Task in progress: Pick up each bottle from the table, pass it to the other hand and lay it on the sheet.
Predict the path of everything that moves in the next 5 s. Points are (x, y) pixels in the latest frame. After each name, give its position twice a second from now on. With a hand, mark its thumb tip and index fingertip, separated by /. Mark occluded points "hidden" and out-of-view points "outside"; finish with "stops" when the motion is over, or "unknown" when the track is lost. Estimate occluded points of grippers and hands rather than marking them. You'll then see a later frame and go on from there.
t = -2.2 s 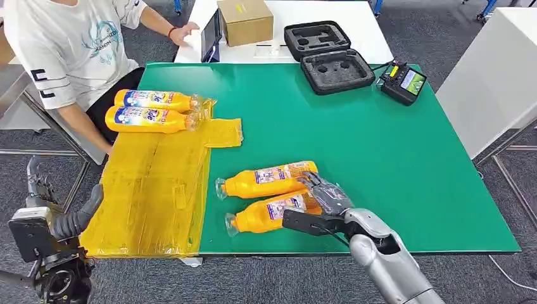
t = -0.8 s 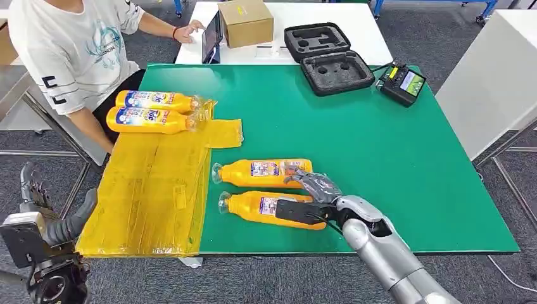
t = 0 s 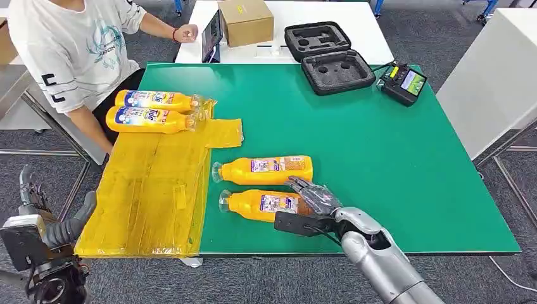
orange detergent bottle: (271, 206) (271, 206) (271, 204) (272, 202) (264, 197) (241, 189) (218, 182) (205, 188) (194, 198) (183, 208) (193, 193)
left robot hand: (92, 192)/(26, 165) (93, 192)/(29, 165) (94, 192)/(29, 165) (91, 192)/(25, 165) (85, 194)/(22, 171) (74, 200)/(22, 183) (63, 205)/(22, 194) (89, 209)/(56, 190) (124, 213)/(98, 182) (158, 217)/(141, 175) (166, 214)/(154, 184)
right robot hand: (298, 225)/(286, 182) (297, 229)/(284, 189) (298, 230)/(287, 185) (300, 226)/(295, 185) (292, 224)/(288, 184) (270, 221)/(270, 177) (248, 219)/(251, 171) (234, 226)/(238, 178) (222, 236)/(226, 188) (209, 246)/(214, 198) (216, 234)/(224, 186)

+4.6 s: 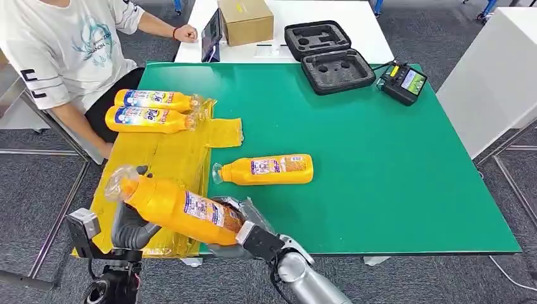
orange detergent bottle: (180, 210) (196, 189) (199, 187) (199, 190) (199, 191) (181, 207) (179, 213) (177, 214) (170, 212) (151, 195) (131, 165)
left robot hand: (165, 218)/(149, 173) (167, 213)/(155, 186) (178, 221)/(167, 192) (193, 231)/(180, 195) (198, 238)/(186, 199) (199, 230)/(187, 181) (197, 227)/(186, 176) (193, 226)/(183, 183) (188, 223)/(176, 188) (172, 205)/(151, 173) (149, 175)/(116, 145)
right robot hand: (206, 248)/(211, 200) (219, 230)/(228, 183) (222, 229)/(230, 182) (222, 231)/(228, 186) (222, 232)/(229, 187) (209, 247)/(214, 201) (206, 252)/(210, 206) (203, 252)/(208, 207) (202, 249)/(207, 200) (220, 234)/(219, 170) (255, 225)/(244, 153)
human hand on the left: (116, 146)/(113, 160) (116, 148)/(114, 160) (117, 147)/(114, 160) (117, 147)/(114, 160) (117, 136)/(113, 152) (117, 131)/(113, 151) stops
human hand on the right: (193, 42)/(197, 34) (193, 42)/(197, 34) (193, 42)/(197, 34) (193, 42)/(197, 34) (193, 42)/(197, 34) (193, 42)/(197, 34) (193, 42)/(197, 34) (188, 47)/(193, 42) (182, 54)/(190, 50) stops

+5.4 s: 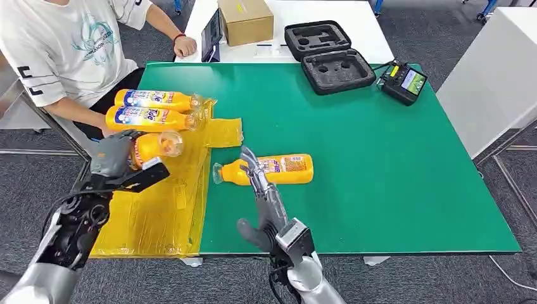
orange detergent bottle: (144, 151) (144, 159) (142, 173) (145, 183) (150, 190) (154, 197) (156, 200) (155, 197) (148, 183) (138, 147) (138, 146)
left robot hand: (144, 168)/(136, 132) (143, 174)/(154, 139) (144, 186)/(159, 159) (154, 189)/(168, 163) (165, 190)/(179, 164) (169, 173)/(172, 143) (159, 138)/(137, 99) (140, 141)/(95, 100) (117, 158)/(60, 124) (113, 164)/(54, 129) (114, 164)/(55, 131)
right robot hand: (240, 223)/(242, 153) (215, 234)/(234, 157) (210, 234)/(228, 159) (208, 235)/(224, 162) (208, 235)/(222, 165) (207, 237)/(218, 167) (208, 241)/(217, 168) (230, 225)/(235, 161) (274, 183)/(285, 139) (283, 182)/(290, 140) (290, 184)/(290, 147)
human hand on the left: (118, 130)/(114, 148) (118, 131)/(114, 149) (118, 131)/(113, 149) (119, 131)/(114, 149) (120, 132)/(115, 149) (119, 132)/(115, 149) (113, 136)/(108, 154) (95, 160)/(88, 181) (112, 163)/(99, 190) (107, 132)/(99, 160) (112, 131)/(106, 149)

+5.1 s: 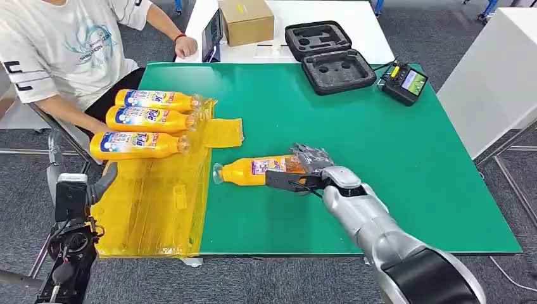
orange detergent bottle: (264, 170) (263, 173) (261, 176) (261, 176) (248, 165) (254, 118) (224, 144) (187, 181) (185, 189) stops
left robot hand: (114, 165)/(55, 131) (116, 165)/(58, 133) (119, 166)/(61, 136) (119, 166)/(62, 136) (117, 170)/(60, 141) (105, 191)/(57, 170) (147, 200)/(137, 185) (185, 204)/(172, 175) (194, 208)/(180, 175) (197, 206)/(181, 173) (197, 202)/(182, 171)
right robot hand: (291, 185)/(290, 149) (290, 187)/(289, 154) (290, 190)/(288, 159) (289, 191)/(287, 160) (277, 183)/(278, 152) (269, 160)/(284, 127) (248, 187)/(259, 149) (216, 221)/(223, 181) (213, 232)/(220, 191) stops
human hand on the left: (113, 131)/(107, 147) (111, 134)/(105, 153) (108, 136)/(102, 160) stops
human hand on the right: (182, 57)/(191, 54) (182, 57)/(191, 54) (182, 57)/(191, 54) (182, 57)/(191, 54) (181, 57)/(190, 54) outside outside outside outside (166, 52)/(176, 48) (145, 16)/(155, 11)

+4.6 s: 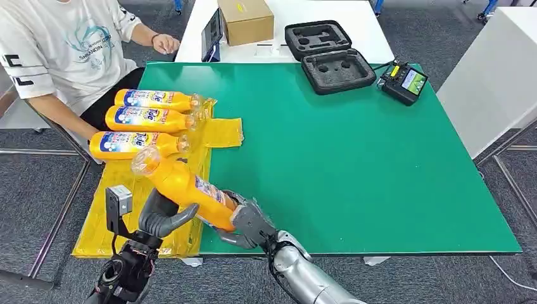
orange detergent bottle: (187, 191) (187, 190) (179, 185) (157, 176) (130, 168) (107, 162) (111, 180) (123, 180) (137, 175) (137, 180) (138, 183)
left robot hand: (197, 206)/(181, 173) (197, 201)/(182, 170) (189, 194)/(172, 166) (167, 182)/(144, 158) (137, 178)/(117, 150) (107, 181)/(106, 143) (109, 196)/(122, 160) (123, 195)/(139, 162) (141, 188)/(156, 160) (154, 201)/(162, 163) (156, 198)/(166, 164)
right robot hand: (218, 234)/(222, 191) (216, 233)/(222, 191) (212, 235)/(219, 188) (212, 233)/(211, 181) (216, 222)/(214, 166) (216, 216)/(237, 143) (210, 218)/(235, 145) (201, 221)/(224, 147) (190, 225)/(211, 149) (188, 224)/(208, 150) (189, 225)/(208, 153)
human hand on the right: (166, 52)/(176, 48) (139, 7)/(149, 2) (130, 6)/(138, 1) (122, 4)/(128, 0) outside outside (134, 18)/(146, 15) (151, 32)/(161, 27) (173, 49)/(180, 43) (187, 54)/(196, 40) (195, 59)/(203, 46)

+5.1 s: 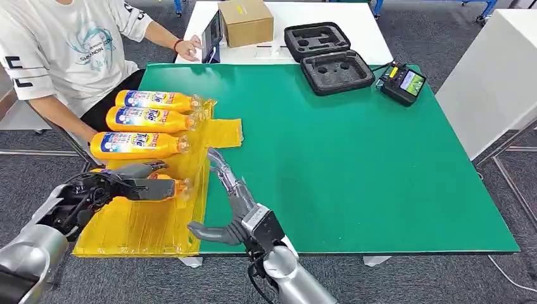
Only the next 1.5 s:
left robot hand: (156, 197)/(166, 165) (158, 185)/(169, 160) (139, 178)/(140, 138) (124, 172)/(117, 120)
right robot hand: (189, 225)/(208, 154) (189, 230)/(206, 159) (191, 231)/(208, 162) (192, 232)/(211, 165)

